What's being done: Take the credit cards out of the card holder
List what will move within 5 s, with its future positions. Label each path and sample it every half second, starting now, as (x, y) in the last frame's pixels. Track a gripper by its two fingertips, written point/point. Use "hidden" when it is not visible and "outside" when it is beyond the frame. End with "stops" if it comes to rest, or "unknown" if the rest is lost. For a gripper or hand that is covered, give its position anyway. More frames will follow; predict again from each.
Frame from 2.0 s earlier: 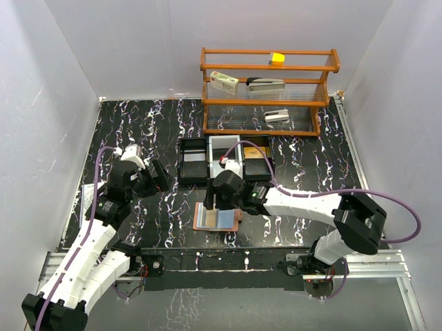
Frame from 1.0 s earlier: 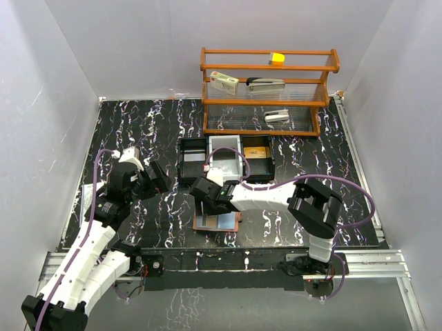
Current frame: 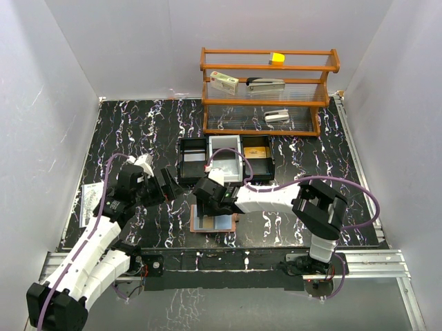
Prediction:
robot's left gripper: (163, 196)/(183, 190) (158, 197)/(178, 189) (158, 199)/(179, 190) (160, 202)/(179, 192) (154, 204)/(173, 192) (161, 204)/(180, 194) (175, 209)/(190, 201) (187, 215)/(194, 211) (192, 216)/(197, 212) (197, 220)/(201, 217) (200, 218)/(203, 216)

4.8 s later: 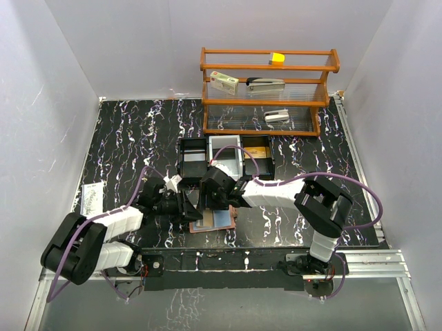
robot's left gripper: (199, 219)/(202, 217) (202, 218)/(205, 216) (209, 215)/(216, 212) (209, 211)/(220, 207) (216, 211)/(226, 207) (207, 210)/(218, 207) (209, 213)/(219, 210) (212, 214)/(217, 212) (214, 213)/(215, 213) (210, 214)/(211, 214) (209, 214)/(210, 214)
robot's right gripper: (198, 208)/(211, 209) (197, 202)/(214, 203) (208, 196)/(225, 198) (216, 195)/(231, 199) (219, 192)/(233, 197) (216, 201)/(223, 203) (222, 213)/(229, 216) (222, 213)/(229, 216) (222, 213)/(229, 216) (222, 213)/(228, 215) (217, 208)/(224, 210)

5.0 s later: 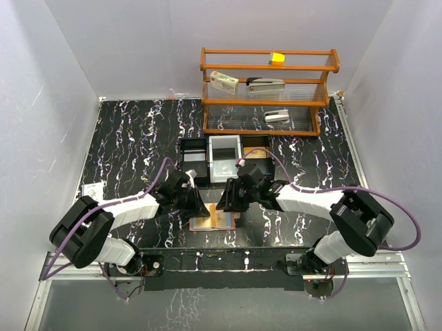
orange credit card: (218, 215) (218, 215) (217, 215) (215, 215) (214, 215) (212, 214) (211, 213) (208, 208) (215, 197) (219, 194) (221, 192)
robot's left gripper: (209, 214)/(210, 214) (208, 214)/(215, 211) (212, 215)/(216, 213) (209, 214)/(209, 214) (208, 215)/(208, 214) (210, 215)/(212, 214) (211, 213)/(211, 213) (207, 209)/(207, 208) (214, 196)/(214, 196) (217, 193)/(218, 193) (220, 192)/(220, 191)
robot's right gripper: (217, 208)/(223, 210) (221, 211)/(228, 213) (221, 211)/(227, 213) (221, 211)/(228, 213) (218, 204)/(226, 205) (215, 214)/(221, 215) (215, 213)/(221, 215) (212, 203)/(225, 206) (222, 188)/(231, 192) (224, 186)/(228, 188) (225, 191)/(226, 192)

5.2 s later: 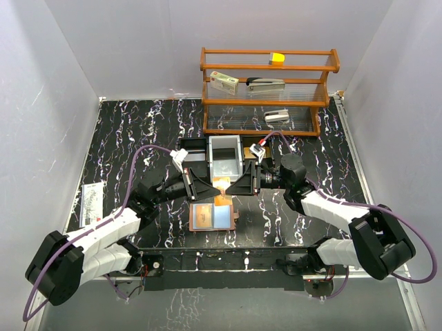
orange credit card: (222, 191) (223, 191) (224, 192) (226, 182) (242, 161) (253, 148) hidden hidden hidden hidden hidden
robot's left gripper: (220, 191)/(220, 191) (221, 190)/(221, 190) (222, 192)/(222, 192) (209, 189)/(221, 187) (174, 185)/(197, 184) (155, 183)/(181, 184) (153, 180)/(179, 181) (153, 179)/(179, 181) stops
robot's right gripper: (225, 191)/(226, 192) (225, 190)/(225, 191) (223, 192)/(224, 192) (226, 181)/(226, 181) (251, 157)/(252, 157) (256, 151)/(257, 149) (255, 148)/(256, 146) (253, 145)/(254, 144) (254, 148)/(255, 146) (253, 151)/(255, 148) (254, 157)/(256, 151)

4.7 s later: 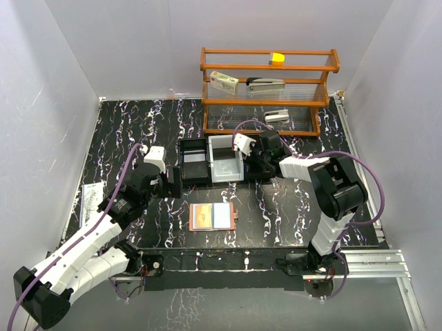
robot's left gripper: (156, 180)/(181, 182) (156, 180)/(182, 183) (157, 181)/(183, 184) (158, 181)/(184, 184) (158, 180)/(184, 183) (159, 181)/(185, 182) (168, 193)/(191, 189) (167, 199)/(189, 192) (168, 200)/(190, 193) (174, 201)/(196, 195) (190, 210)/(201, 207)
robot's right gripper: (254, 153)/(256, 149) (254, 157)/(257, 150) (253, 155)/(258, 146) (252, 150)/(258, 141) (257, 124)/(278, 114) (254, 155)/(272, 155) (225, 192)/(240, 195) (213, 209)/(224, 212) (206, 215)/(215, 217) stops

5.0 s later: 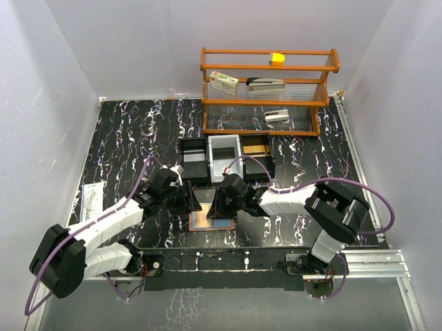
robot's left gripper: (191, 211)/(201, 208) (195, 217)/(199, 216) (196, 217)/(197, 217) (195, 217)/(196, 217) (195, 218)/(196, 217) (194, 217)/(196, 217) (199, 207)/(204, 206) (199, 217)/(201, 217) stops

